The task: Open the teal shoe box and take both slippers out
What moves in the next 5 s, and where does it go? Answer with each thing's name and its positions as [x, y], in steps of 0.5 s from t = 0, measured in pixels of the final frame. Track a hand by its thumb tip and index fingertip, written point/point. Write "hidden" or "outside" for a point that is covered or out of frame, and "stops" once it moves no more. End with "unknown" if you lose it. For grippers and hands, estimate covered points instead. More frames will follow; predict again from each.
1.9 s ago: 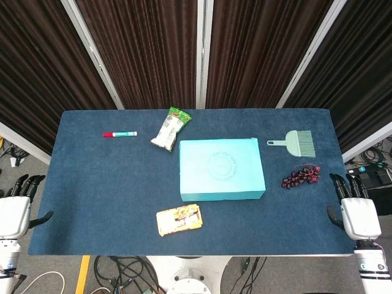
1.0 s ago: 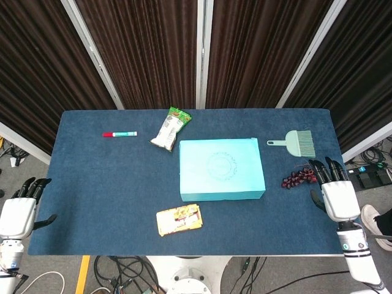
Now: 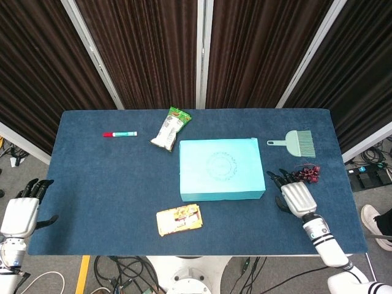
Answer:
teal shoe box: [222, 169] [213, 168] [204, 167] [204, 167] [204, 167] [204, 167] [204, 167] [204, 167] [202, 166] [202, 165] [200, 164]
left robot hand: [58, 216]/[53, 180] [58, 216]/[53, 180] [59, 215]/[54, 179] [59, 216]/[56, 180] [61, 215]/[58, 179] stops
right robot hand: [276, 197]/[267, 171] [265, 201]/[255, 175] [256, 208]/[245, 184] [265, 186]/[253, 162] [270, 171]/[255, 147] [258, 176]/[244, 152] [250, 176]/[233, 153] [248, 177]/[231, 151] [249, 178]/[232, 149] [247, 176]/[237, 147] [247, 172]/[240, 146]

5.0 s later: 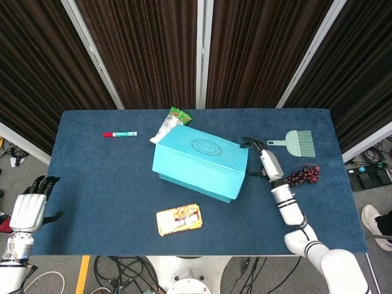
teal shoe box: [200, 164] [200, 164] [214, 146] [222, 143] [221, 146] stops
right robot hand: [247, 172]/[240, 146] [249, 168]/[239, 145] [252, 150]/[260, 138] [261, 152]/[274, 131] [281, 150]/[302, 121] [277, 148]/[293, 117] [238, 159]/[235, 133] [212, 178]/[201, 154] [201, 179]/[192, 154] [203, 184]/[194, 158] [206, 186]/[198, 161]

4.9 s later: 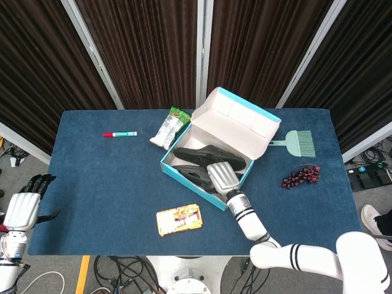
black slipper: [206, 175] [205, 173] [205, 172] [205, 164] [219, 151] [257, 160] [282, 178] [287, 186] [281, 193] [279, 203] [281, 200]
left robot hand: [59, 211]/[56, 176] [56, 211]/[53, 177] [56, 211]/[53, 177] [57, 210]/[54, 176] [59, 209]/[56, 175] [62, 208]/[60, 174] [65, 208]/[63, 173] [65, 209]/[63, 174] [64, 209]/[62, 175] [63, 210]/[62, 175] [60, 209]/[58, 175]
right robot hand: [206, 187]/[198, 160] [204, 185]/[197, 161] [204, 181]/[197, 159] [208, 174]/[199, 150] [224, 162]/[218, 137] [260, 169]/[259, 145] [284, 186]/[287, 163] [289, 196]/[297, 167] [284, 189]/[298, 154] [273, 179]/[279, 135] [232, 170]/[232, 129]

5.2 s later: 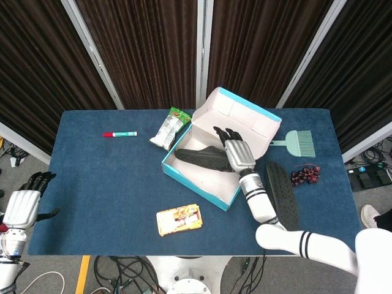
black slipper: [211, 159] [211, 159] [211, 159] [211, 159] [211, 160] [210, 163] [208, 159] [209, 154] [207, 160] [205, 166] [201, 164]
left robot hand: [59, 209]/[56, 175] [56, 209]/[53, 174] [52, 209]/[48, 174] [49, 209]/[44, 174] [48, 210]/[42, 175] [46, 209]/[40, 174] [47, 208]/[43, 173] [49, 208]/[44, 173] stops
right robot hand: [216, 166]/[214, 127] [208, 163]/[206, 129] [198, 165]/[195, 133] [194, 165]/[189, 142] [194, 164]/[189, 147] [194, 164]/[190, 148] [193, 158]/[189, 141] [194, 154]/[190, 137] [192, 160]/[188, 143] [191, 169]/[185, 151] [188, 169]/[181, 149]

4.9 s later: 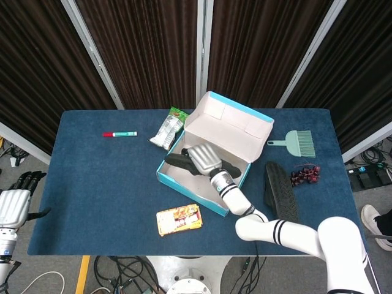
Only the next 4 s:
black slipper: [203, 165] [187, 158] [154, 161] [134, 176] [129, 186] [128, 190] [105, 177] [109, 180] [112, 182]
left robot hand: [50, 208]/[46, 173] [50, 208]/[46, 173] [49, 207]/[45, 172] [48, 208]/[44, 173] [47, 208]/[42, 173] [45, 208]/[40, 174] [45, 209]/[40, 174] [51, 206]/[47, 171] [58, 204]/[56, 169]
right robot hand: [190, 170]/[183, 150] [177, 163]/[168, 142] [150, 168]/[137, 143] [134, 181]/[123, 153] [128, 191]/[117, 165] [125, 199]/[116, 173] [128, 187]/[118, 148] [186, 178]/[174, 139] [260, 197]/[248, 156]

